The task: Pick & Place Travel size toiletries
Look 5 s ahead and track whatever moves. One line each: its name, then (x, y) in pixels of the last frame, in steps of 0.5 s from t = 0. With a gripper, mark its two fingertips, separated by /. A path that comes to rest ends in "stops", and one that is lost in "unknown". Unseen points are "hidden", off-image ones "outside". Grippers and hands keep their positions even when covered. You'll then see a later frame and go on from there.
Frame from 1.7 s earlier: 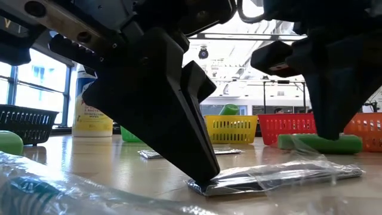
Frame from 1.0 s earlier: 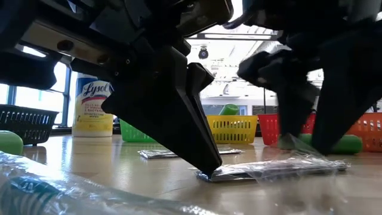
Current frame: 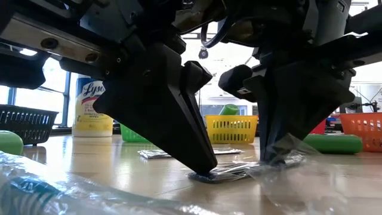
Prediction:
silver foil packet: (249, 169) (261, 165) (265, 143) (266, 129) (275, 128) (277, 88) (284, 76) (286, 90) (289, 114) hidden hidden
robot's left gripper: outside (185, 168)/(184, 168) (180, 147)/(177, 148) (177, 146)/(174, 147) (165, 151)/(161, 152) (163, 152)/(159, 153) (160, 153)/(157, 154) (160, 153)/(157, 154) (163, 152)/(160, 154) (165, 148)/(162, 149) (157, 17)/(157, 17)
robot's right gripper: (283, 207)/(282, 206) (282, 177)/(282, 177) (286, 134)/(285, 134) (273, 99)/(272, 99) (279, 110)/(279, 109) (283, 77)/(283, 77) (284, 67)/(284, 67) (285, 78)/(285, 78) (285, 113)/(285, 113) (296, 129)/(294, 129) (303, 100)/(289, 103)

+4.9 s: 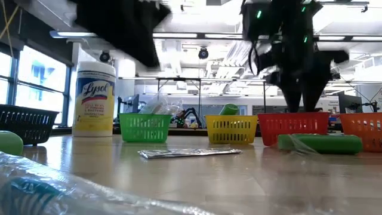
robot's left gripper: (163, 59)/(162, 59) outside outside (92, 16)/(92, 16) (88, 39)/(88, 39) (84, 55)/(84, 55) (83, 53)/(83, 53) (84, 44)/(84, 44) (84, 45)/(84, 45) (85, 35)/(85, 35) (85, 37)/(85, 37)
robot's right gripper: (308, 116)/(295, 117) (290, 4)/(283, 14) outside outside outside (307, 23)/(306, 23) (300, 35)/(299, 35) (296, 37)/(296, 37) (313, 15)/(313, 15) (308, 23)/(308, 24) (302, 22)/(302, 23)

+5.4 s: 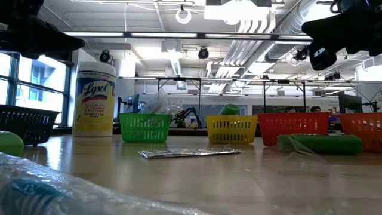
robot's left gripper: (85, 37)/(85, 37) (85, 36)/(85, 36) (85, 37)/(85, 37) (85, 37)/(85, 37) (85, 38)/(85, 38) (86, 27)/(86, 27) (90, 30)/(90, 30) (89, 31)/(89, 30) (85, 58)/(85, 58) stops
robot's right gripper: (304, 26)/(303, 26) (303, 28)/(303, 29) (295, 35)/(295, 35) (286, 46)/(286, 46) (314, 11)/(313, 12) outside outside (153, 27)/(156, 46) (98, 36)/(129, 82) (90, 77)/(124, 106) (52, 71)/(107, 118)

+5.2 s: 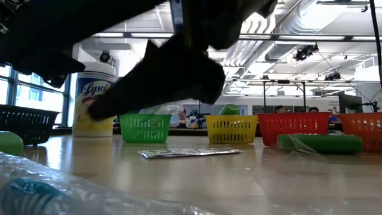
toothbrush in clear wrapper: (98, 196) (98, 196) (131, 172) hidden hidden (163, 91) (162, 111) stops
robot's left gripper: (86, 61)/(86, 61) (86, 60)/(86, 60) (85, 61)/(85, 61) (84, 68)/(84, 68) (84, 64)/(84, 64) (83, 64)/(83, 64) (84, 63)/(84, 63) (85, 62)/(85, 62) (85, 66)/(85, 66) (84, 70)/(84, 70) (89, 66)/(89, 66)
robot's right gripper: (33, 59)/(96, 112) outside/(54, 180) (54, 169)/(59, 169) outside (145, 17)/(146, 17) (148, 99)/(149, 99) (150, 113)/(151, 114) (140, 105)/(153, 114) (146, 57)/(156, 74) outside outside

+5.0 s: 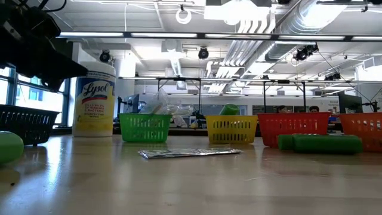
small green bottle: (5, 147) (5, 147) (5, 147) (5, 147) (5, 147) (4, 147) (4, 147) (3, 146) (83, 89) (165, 53) (212, 62)
robot's left gripper: (89, 66)/(89, 66) (87, 47)/(87, 47) (95, 24)/(95, 24) (38, 15)/(36, 10) outside outside outside outside (51, 124)/(53, 119) (188, 27)/(192, 27) (223, 51)/(220, 53)

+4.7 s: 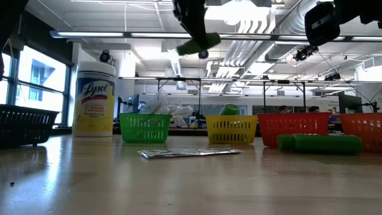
small green bottle: (199, 44) (221, 73) (238, 99) (237, 116) (235, 123) stops
small green bottle: (225, 119) (225, 119) (224, 120) (219, 121) stops
robot's left gripper: (203, 39)/(205, 39) (222, 73)/(216, 76) (243, 94)/(234, 99) (241, 112)/(231, 117) (243, 110)/(226, 118) (230, 54)/(215, 61) outside (181, 58)/(181, 58) (161, 103)/(160, 100) (163, 115)/(158, 101) (168, 130)/(162, 121)
robot's right gripper: outside outside outside outside outside outside (312, 4)/(312, 4) (293, 48)/(293, 48) (249, 104)/(249, 104) (230, 114)/(230, 114) (221, 147)/(221, 147)

